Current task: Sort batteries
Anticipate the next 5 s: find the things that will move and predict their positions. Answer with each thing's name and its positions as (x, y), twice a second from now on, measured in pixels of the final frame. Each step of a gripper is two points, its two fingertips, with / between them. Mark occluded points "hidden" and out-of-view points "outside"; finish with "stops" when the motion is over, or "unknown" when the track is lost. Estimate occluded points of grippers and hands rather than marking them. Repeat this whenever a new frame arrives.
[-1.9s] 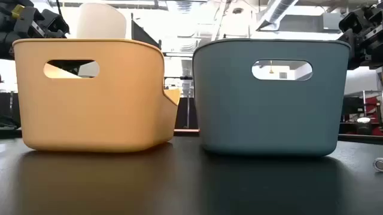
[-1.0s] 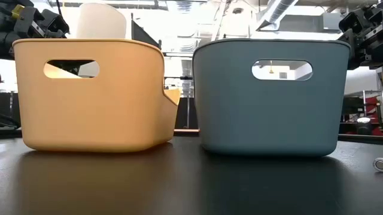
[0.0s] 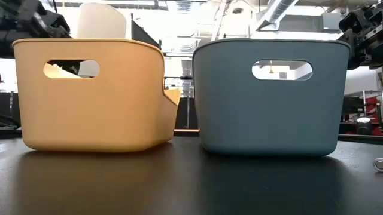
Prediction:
left gripper: (87, 59)/(78, 63) (68, 35)/(59, 39) outside outside outside outside outside outside outside outside outside
right gripper: (305, 54)/(309, 53) (305, 54)/(309, 53) (304, 48)/(307, 46) (302, 42)/(306, 40) (301, 36)/(304, 33) stops

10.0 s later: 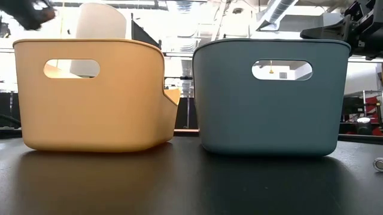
left gripper: (39, 27)/(34, 29) (114, 50)/(105, 52) (90, 41)/(84, 42) outside outside outside outside outside outside (116, 19)/(110, 26) (129, 41)/(122, 45)

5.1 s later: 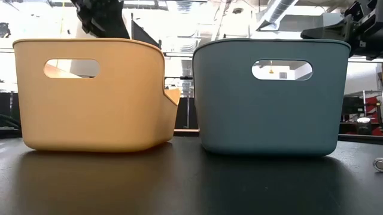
left gripper: (132, 47)/(125, 50) (126, 28)/(118, 33) (126, 24)/(117, 29) (129, 19)/(120, 26) stops
right gripper: (300, 35)/(303, 33) (316, 25)/(318, 34) (315, 9)/(319, 23) outside outside (354, 35)/(358, 33) (345, 50)/(349, 44) (342, 59)/(346, 51) (342, 60)/(347, 51) (344, 58)/(349, 50) (346, 55)/(350, 46)

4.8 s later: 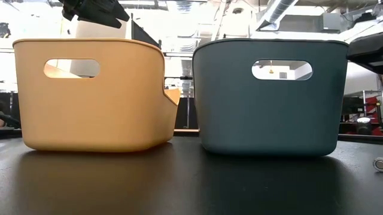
orange plastic bin: (95, 95) (95, 95) (95, 95) (95, 95) (95, 95) (95, 95) (95, 95) (95, 95) (91, 95) (85, 94) (85, 94)
dark teal plastic bin: (271, 97) (271, 97) (271, 97) (271, 97) (271, 97) (271, 97) (271, 97) (263, 95) (245, 96) (230, 100) (230, 100)
black and silver battery: (380, 164) (380, 164) (380, 164) (380, 164) (380, 164) (380, 164) (380, 164) (380, 164) (380, 164) (367, 162) (335, 157)
left gripper: (129, 19)/(121, 26) (129, 19)/(121, 27) (129, 20)/(121, 27) (124, 19)/(117, 27) (120, 18)/(114, 27) (115, 18)/(109, 27) (110, 21)/(104, 30) stops
right gripper: (346, 57)/(350, 48) (347, 53)/(350, 44) (339, 23)/(343, 16) (303, 22)/(310, 16) (268, 20)/(276, 17) (246, 20)/(256, 18) outside outside (330, 57)/(333, 50) (330, 62)/(333, 55) (329, 53)/(332, 46)

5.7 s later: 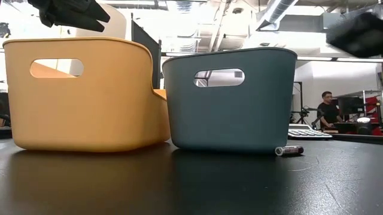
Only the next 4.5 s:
orange plastic bin: (85, 94) (85, 94) (85, 94) (85, 94) (85, 94) (85, 94) (76, 94) (69, 93) stops
dark teal plastic bin: (230, 100) (230, 100) (230, 100) (230, 100) (230, 100) (230, 100) (222, 98) (215, 97) (212, 97) (209, 97)
black and silver battery: (290, 150) (290, 150) (290, 150) (290, 150) (290, 150) (290, 150) (303, 152) (317, 153) (325, 154) (333, 155)
right gripper: (327, 41)/(330, 34) (283, 41)/(289, 38) (239, 41)/(248, 42) outside (214, 31)/(218, 33) (216, 48)/(219, 59) (221, 59)/(222, 73) (219, 59)/(219, 70) (213, 60)/(212, 69) (208, 61)/(204, 69)

